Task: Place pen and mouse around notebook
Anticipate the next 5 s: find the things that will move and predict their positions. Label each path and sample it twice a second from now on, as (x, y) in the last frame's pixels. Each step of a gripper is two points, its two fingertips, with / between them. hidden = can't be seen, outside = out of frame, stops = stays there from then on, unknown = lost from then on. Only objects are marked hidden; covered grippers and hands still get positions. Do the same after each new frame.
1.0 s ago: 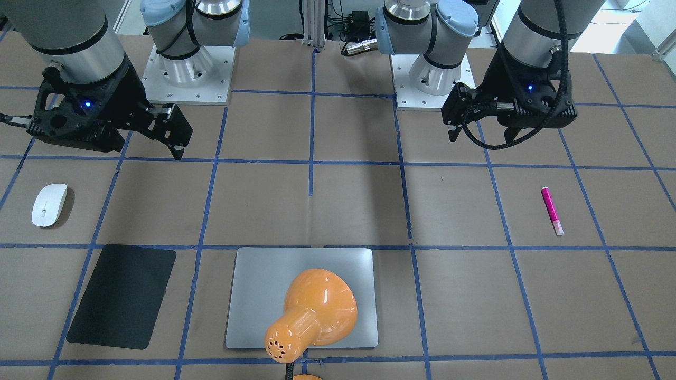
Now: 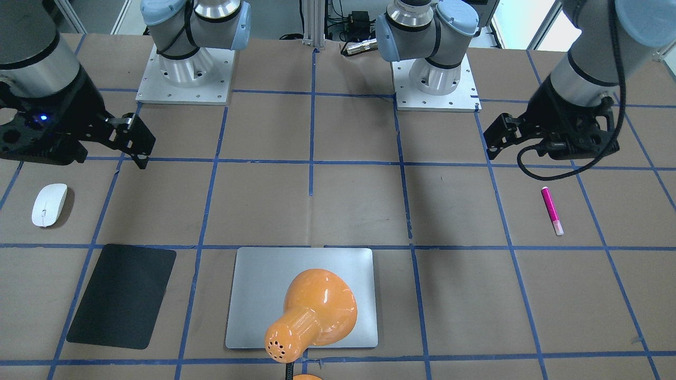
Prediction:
white computer mouse: (50, 205) (50, 205) (50, 205) (50, 205) (50, 205) (50, 205) (44, 208) (53, 227) (92, 265) (115, 286) (122, 289)
pink pen: (552, 211) (552, 211) (552, 211) (552, 211) (552, 211) (556, 211) (541, 202) (490, 190) (414, 184) (364, 186) (339, 195)
robot's left gripper: (535, 153)/(490, 156) (571, 180)/(534, 178) (579, 197)/(544, 195) (576, 205)/(543, 203) (562, 208)/(543, 207) (556, 208)/(549, 207) (547, 199)/(541, 200) (491, 184)/(487, 187) (410, 175)/(407, 180) (349, 183)/(348, 188) (315, 198)/(315, 204)
robot's right gripper: (142, 163)/(86, 158) (53, 163)/(3, 159) (33, 176)/outside (61, 202)/(23, 204) (70, 208)/(33, 210) (69, 208)/(37, 210) (63, 208)/(38, 209) (50, 229)/(21, 231) (95, 276)/(66, 275) (138, 294)/(112, 290) (144, 296)/(110, 290)

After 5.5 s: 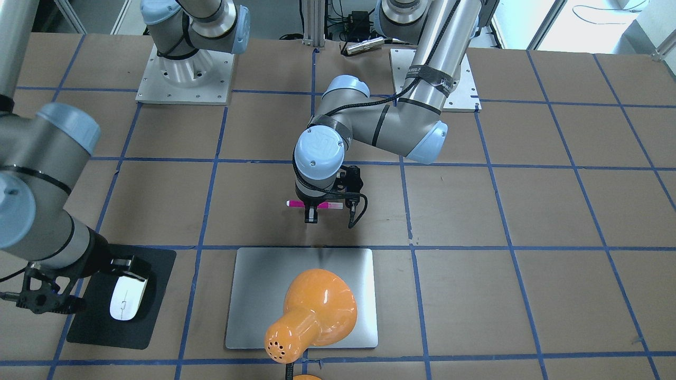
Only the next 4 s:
robot's left gripper: (311, 202)/(310, 208) (319, 200)/(314, 224) (370, 184)/(352, 217) (445, 167)/(411, 187) (486, 151)/(442, 158) (482, 144)/(434, 142) (487, 136)/(436, 130) (498, 136)/(446, 132) (501, 143)/(449, 142)
robot's right gripper: (144, 277)/(100, 270) (167, 199)/(117, 193) (186, 148)/(134, 142) (191, 143)/(139, 139) stops

